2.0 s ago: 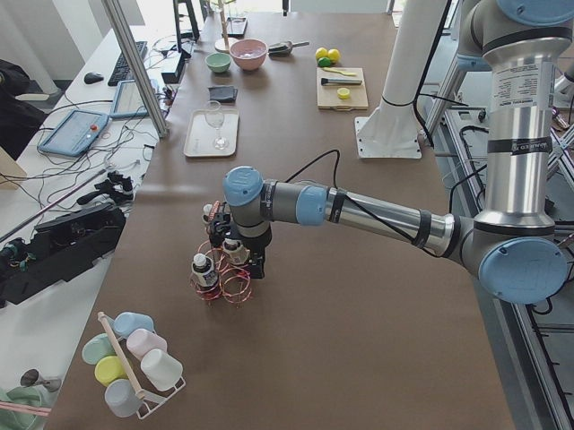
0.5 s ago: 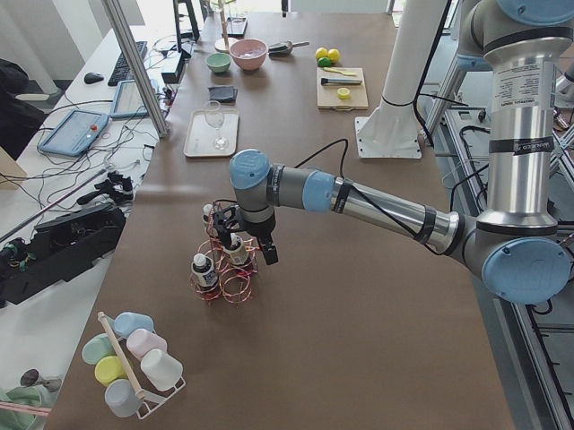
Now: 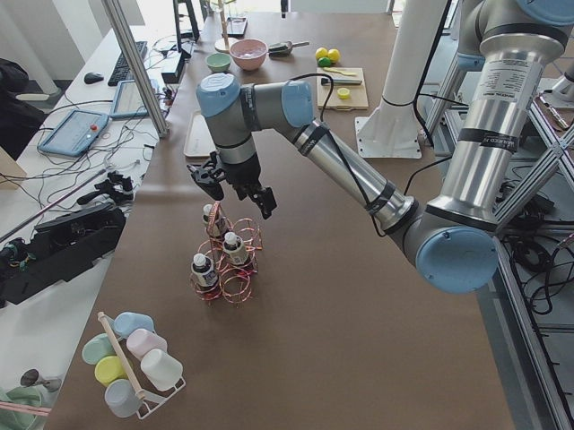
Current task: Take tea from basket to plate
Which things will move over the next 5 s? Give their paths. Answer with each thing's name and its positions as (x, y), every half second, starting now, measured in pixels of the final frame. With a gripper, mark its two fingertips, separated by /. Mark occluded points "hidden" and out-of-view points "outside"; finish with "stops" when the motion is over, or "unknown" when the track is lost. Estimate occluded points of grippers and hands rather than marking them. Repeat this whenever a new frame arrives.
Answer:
copper wire basket: (227, 256) (227, 256) (227, 256) (227, 256) (227, 256) (229, 255) (233, 253) (250, 217) (271, 176) (294, 146) (301, 129)
white-capped tea bottle: (216, 225) (216, 225) (216, 225) (216, 225) (216, 225) (218, 224) (220, 223) (235, 190) (253, 153) (275, 127) (282, 112)
white-capped tea bottle: (205, 274) (205, 274) (205, 274) (205, 274) (205, 274) (207, 272) (210, 269) (231, 233) (255, 193) (280, 162) (287, 144)
white-capped tea bottle: (237, 252) (237, 252) (237, 252) (237, 252) (237, 252) (239, 249) (243, 246) (261, 211) (281, 171) (303, 141) (309, 124)
robot's left gripper: (267, 219)/(245, 201) (246, 225)/(213, 219) (224, 228)/(188, 224) (232, 222)/(198, 220) (230, 222)/(204, 221) (224, 219)/(208, 219) (219, 214)/(210, 213) (238, 173)/(229, 173) (264, 123)/(256, 123) (289, 92)/(282, 92) (298, 80)/(292, 81)
robot's right gripper: (283, 18)/(284, 11) (283, 19)/(283, 12) (282, 24)/(281, 16) (276, 39)/(270, 32) (273, 55)/(267, 48) (272, 58)/(265, 51) (272, 58)/(265, 51) (272, 57)/(265, 51) (272, 58)/(265, 51) (275, 54)/(267, 47) (275, 51)/(266, 44)

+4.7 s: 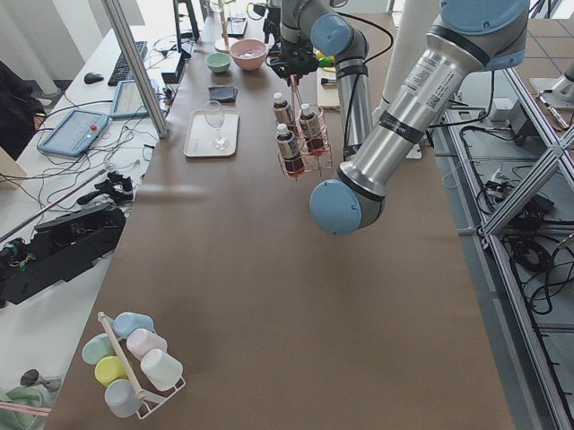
copper wire basket: (303, 134) (299, 125) (295, 117) stops
white-capped tea bottle: (284, 116) (280, 108) (276, 101) (277, 100) (277, 100) (277, 99) (278, 98) (279, 97) (279, 97) (279, 100) (279, 102)
white-capped tea bottle: (290, 150) (286, 140) (282, 132) stops
white-capped tea bottle: (311, 129) (307, 121) (303, 114) stops
robot's left gripper: (295, 86)/(288, 87) (298, 77)/(291, 79) (290, 68)/(283, 69) (284, 71)/(277, 72) (288, 75)/(282, 76) (290, 72)/(284, 73) stops

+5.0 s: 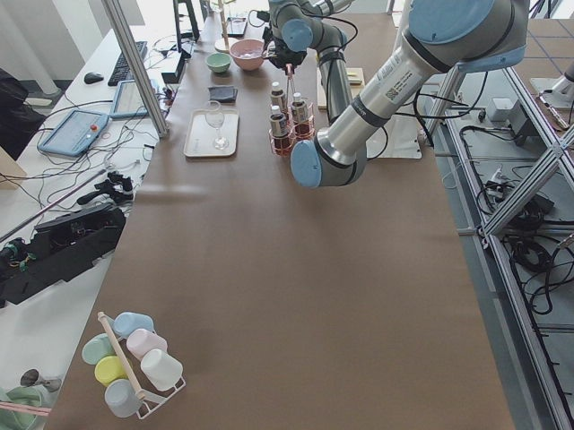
robot's right gripper: (275, 58)/(265, 52) (272, 59)/(263, 53) (270, 55)/(259, 51) (272, 59)/(260, 56) (282, 63)/(268, 61) (294, 72)/(279, 71) (290, 76)/(277, 73) (284, 80)/(272, 76) (285, 84)/(273, 80) stops

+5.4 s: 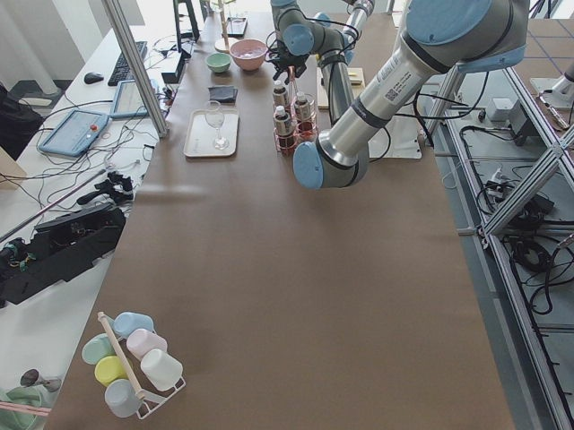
copper wire basket: (296, 116) (296, 116) (296, 116) (296, 116) (296, 116) (295, 116) (295, 116) (294, 115) (293, 114) (291, 115) (282, 132)
white-capped tea bottle: (282, 101) (281, 102) (281, 102) (281, 102) (281, 100) (282, 97) (282, 89) (275, 80) (266, 71) (256, 63) (235, 65)
white-capped tea bottle: (284, 129) (284, 129) (284, 129) (284, 129) (284, 129) (284, 129) (284, 129) (283, 128) (282, 127) (280, 129) (271, 148)
white-capped tea bottle: (304, 115) (304, 115) (304, 115) (304, 114) (304, 114) (303, 114) (303, 114) (302, 113) (301, 112) (299, 113) (291, 130)
robot's left gripper: (295, 76)/(289, 77) (295, 76)/(289, 77) (295, 76)/(289, 77) (295, 76)/(289, 77) (295, 76)/(289, 77) (295, 76)/(289, 77) (295, 76)/(289, 77) (295, 76)/(289, 77) (295, 75)/(290, 76) (296, 78)/(290, 78) (285, 81)/(279, 83)
robot's right gripper: (282, 85)/(272, 81) (280, 85)/(270, 81) (279, 88)/(270, 84) (278, 89)/(271, 86) (279, 89)/(274, 87) (280, 85)/(275, 83) (280, 75)/(274, 73) (274, 58)/(268, 57) (263, 44)/(258, 42) (245, 43)/(241, 40) (224, 43)/(221, 40)

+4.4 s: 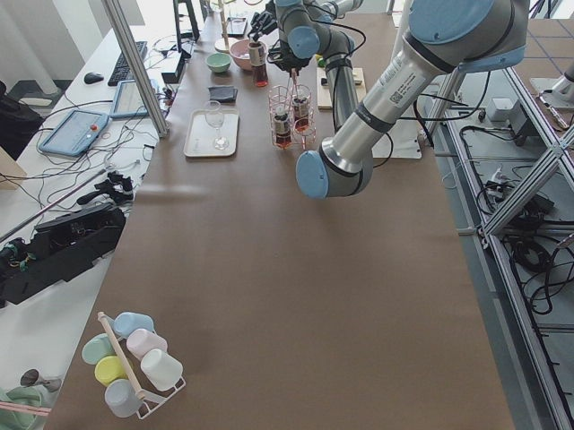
copper wire basket: (292, 113) (283, 130) (274, 147) (268, 176) (262, 207) (252, 228) (227, 243) (203, 252) (188, 257) (186, 256) (190, 251)
white-capped tea bottle: (258, 63) (237, 65) (217, 67) (208, 73) (209, 82) hidden hidden hidden (217, 99) (216, 103) (216, 104)
white-capped tea bottle: (282, 126) (272, 145) (262, 165) (252, 194) (242, 224) (230, 245) (202, 258) (178, 267) (163, 275) (161, 275) (165, 269)
white-capped tea bottle: (300, 111) (292, 128) (284, 144) (278, 173) (274, 204) (264, 224) (238, 237) (215, 246) (200, 251) (197, 250) (203, 244)
robot's left gripper: (296, 77)/(290, 78) (287, 80)/(281, 81) (273, 99)/(266, 100) (266, 135)/(258, 135) (259, 165)/(251, 165) (247, 190)/(239, 189) (220, 198)/(212, 198) (186, 208)/(178, 207) (173, 216)/(165, 216) (167, 219)/(158, 219) (168, 214)/(160, 214)
robot's right gripper: (248, 43)/(244, 40) (227, 42)/(224, 39) (208, 47)/(206, 44) (196, 51)/(195, 49) (199, 63)/(199, 61) (206, 75)/(205, 72) (207, 80)/(206, 77) (210, 85)/(209, 81) (211, 87)/(211, 83) (215, 87)/(213, 79) (218, 82)/(215, 72)

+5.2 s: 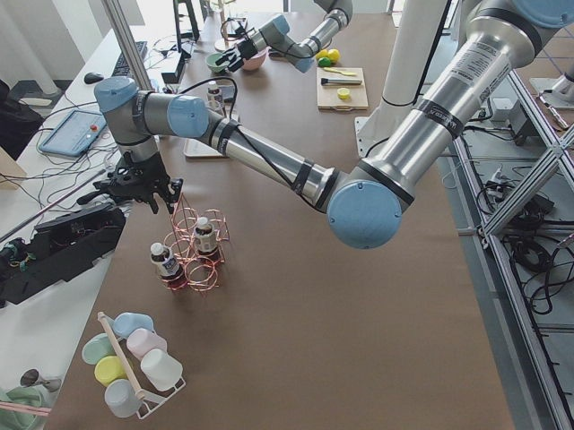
robot's left gripper: (174, 212)/(158, 212) (200, 200)/(166, 198) (245, 186)/(210, 182) (279, 220)/(247, 210) (294, 273)/(271, 252) (295, 321)/(279, 292) (292, 325)/(280, 293) (288, 322)/(285, 288) (290, 297)/(288, 264) (301, 287)/(298, 255) (300, 308)/(301, 274)
robot's right gripper: (221, 74)/(217, 65) (230, 53)/(225, 46) (245, 40)/(241, 36) (267, 30)/(265, 27) (277, 30)/(278, 27) (278, 27)/(281, 21) (282, 16)/(285, 8) (284, 12)/(287, 4) stops

